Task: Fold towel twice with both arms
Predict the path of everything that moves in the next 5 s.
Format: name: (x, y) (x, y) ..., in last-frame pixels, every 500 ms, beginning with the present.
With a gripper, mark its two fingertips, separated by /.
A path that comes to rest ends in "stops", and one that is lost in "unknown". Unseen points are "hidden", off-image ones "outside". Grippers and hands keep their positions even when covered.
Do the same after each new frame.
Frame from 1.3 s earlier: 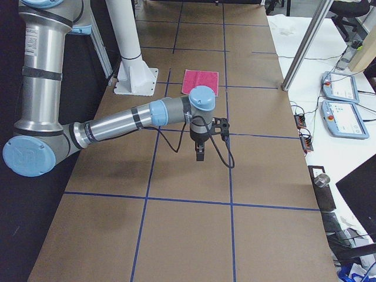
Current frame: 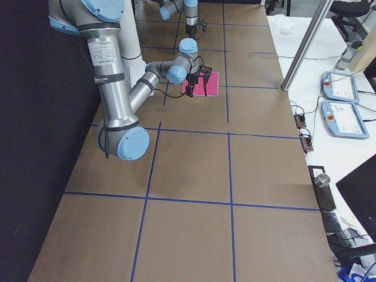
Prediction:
robot's left gripper: (193, 47)/(192, 53) (184, 57)/(186, 63) (186, 66)/(188, 70) (187, 68)/(189, 71) stops
robot's right gripper: (196, 85)/(191, 96) (188, 80)/(182, 89) (187, 80)/(180, 88) (187, 80)/(180, 88) (187, 80)/(180, 89) (187, 81)/(180, 89) (187, 81)/(180, 89) (185, 82)/(179, 90) (185, 87)/(178, 93) (186, 89)/(181, 93) (185, 91)/(181, 94)

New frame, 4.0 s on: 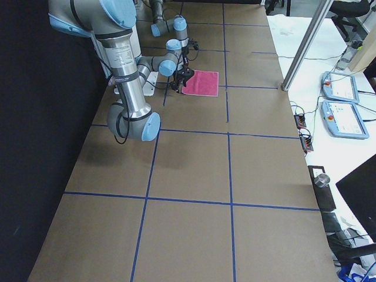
robot's left gripper: (186, 71)/(186, 71) (186, 71)/(186, 71) (186, 70)/(186, 71) (186, 70)/(186, 71) (183, 65)/(183, 65) (181, 60)/(181, 60) (189, 62)/(189, 62) (194, 64)/(194, 64) (200, 66)/(201, 67) (210, 59)/(213, 65) (204, 60)/(206, 67)
robot's right gripper: (185, 87)/(178, 93) (186, 89)/(181, 93) (185, 91)/(181, 94) (184, 91)/(184, 91) (183, 85)/(183, 85) (181, 82)/(181, 82) (187, 86)/(187, 86) (198, 88)/(198, 88) (205, 88)/(204, 89) (218, 84)/(212, 90) (222, 86)/(217, 95)

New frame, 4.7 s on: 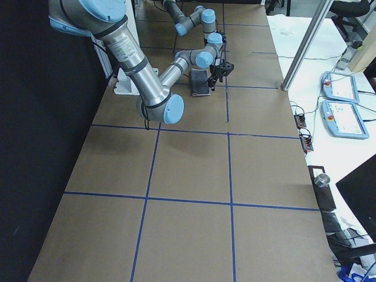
pink and grey towel: (200, 82) (200, 82) (200, 82) (200, 82) (200, 82) (200, 82) (200, 83) (201, 84) (202, 86) (203, 88) (205, 89)
robot's left gripper: (210, 58)/(213, 65) (201, 62)/(203, 68) (194, 67)/(197, 72) (193, 69)/(195, 74) (192, 70)/(194, 74) (192, 71)/(194, 74) (192, 73)/(192, 73) (192, 76)/(192, 76) (198, 85)/(198, 85) (203, 90)/(203, 90) (209, 89)/(210, 90)
robot's right gripper: (220, 83)/(214, 91) (223, 89)/(218, 99) (224, 96)/(221, 107) (223, 97)/(221, 109) (223, 96)/(221, 108) (223, 96)/(221, 108) (223, 96)/(220, 108) (222, 98)/(220, 109) (222, 102)/(221, 114) stops

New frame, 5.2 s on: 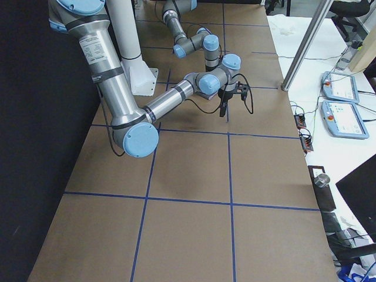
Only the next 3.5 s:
robot's left gripper: (212, 87)/(213, 90) (214, 77)/(217, 86) (221, 60)/(221, 68) (229, 34)/(226, 40) (229, 9)/(225, 14) (216, 0)/(213, 4) outside/(208, 3) outside/(206, 3)
robot's right gripper: (223, 104)/(222, 116) (225, 104)/(224, 117) (225, 113)/(227, 127) (211, 144)/(217, 160) (193, 165)/(197, 184) (187, 171)/(190, 191) stops

